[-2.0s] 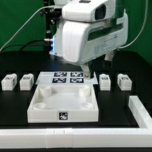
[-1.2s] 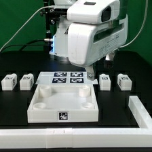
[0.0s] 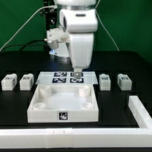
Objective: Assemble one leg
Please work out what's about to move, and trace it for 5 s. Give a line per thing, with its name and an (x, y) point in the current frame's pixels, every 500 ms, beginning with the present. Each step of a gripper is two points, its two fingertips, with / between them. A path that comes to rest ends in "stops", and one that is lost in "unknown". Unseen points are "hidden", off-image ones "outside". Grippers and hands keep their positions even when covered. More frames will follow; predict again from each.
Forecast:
white square tabletop: (64, 103) (64, 103) (64, 103) (67, 104) (71, 105) (89, 114) (99, 115) (105, 115) stops
robot gripper: (77, 78)/(79, 67) (65, 96)/(66, 82) (64, 93)/(64, 87) (64, 91)/(64, 88) (67, 92)/(67, 89) (85, 99)/(85, 96) (93, 100)/(93, 97) (98, 103)/(97, 96) (97, 109)/(94, 93) (99, 107)/(98, 92) (107, 97)/(116, 86)

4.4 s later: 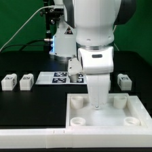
white table leg with tags: (125, 82) (125, 82) (125, 82) (125, 82) (125, 82) (125, 82) (125, 82) (125, 82) (127, 82) (127, 81) (125, 60)
robot gripper: (97, 109)/(94, 93) (105, 99)/(113, 87) (113, 89)/(131, 81) (121, 78)/(150, 75) (120, 76)/(144, 74) (120, 78)/(144, 75) (118, 81)/(142, 79) (119, 84)/(137, 82) (122, 84)/(134, 82) (123, 83)/(133, 82) (120, 62)/(131, 60)

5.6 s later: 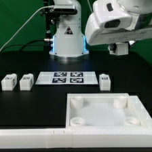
white table leg with tags: (119, 48) (122, 55) (129, 47) (124, 58) (127, 84) (129, 89) (134, 100) (134, 101) (133, 105) (133, 107) (133, 107)
robot gripper: (113, 51)/(126, 48) (116, 55)/(130, 52) (122, 40)/(139, 36) (116, 49)/(134, 46) (116, 75)/(137, 72) (119, 81)/(139, 77) (124, 93)/(144, 88) (125, 92)/(145, 88) (124, 97)/(143, 92) (120, 100)/(147, 94) (116, 102)/(151, 93)

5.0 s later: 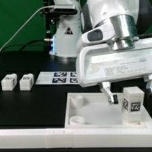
robot gripper: (116, 102)/(151, 93) (115, 98)/(151, 91) (119, 95)/(150, 85) (119, 103)/(151, 93) (126, 101)/(142, 97) (123, 99)/(140, 100) (122, 96)/(133, 101) (121, 95)/(139, 104) (116, 98)/(150, 101) (120, 103)/(146, 99) (122, 102)/(140, 101)

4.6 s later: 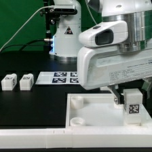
robot gripper: (121, 104)/(144, 98) (122, 102)/(139, 101) (123, 100)/(135, 105) (122, 101)/(139, 104) (118, 104)/(148, 101) (120, 105)/(148, 102) (126, 103)/(141, 106) (130, 100)/(136, 110) (124, 99)/(143, 109) (116, 103)/(150, 103) (122, 102)/(146, 104)

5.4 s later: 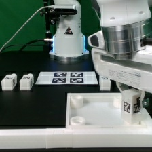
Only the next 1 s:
robot gripper: (124, 99)/(141, 106) (130, 101)/(138, 110) (124, 97)/(142, 115)

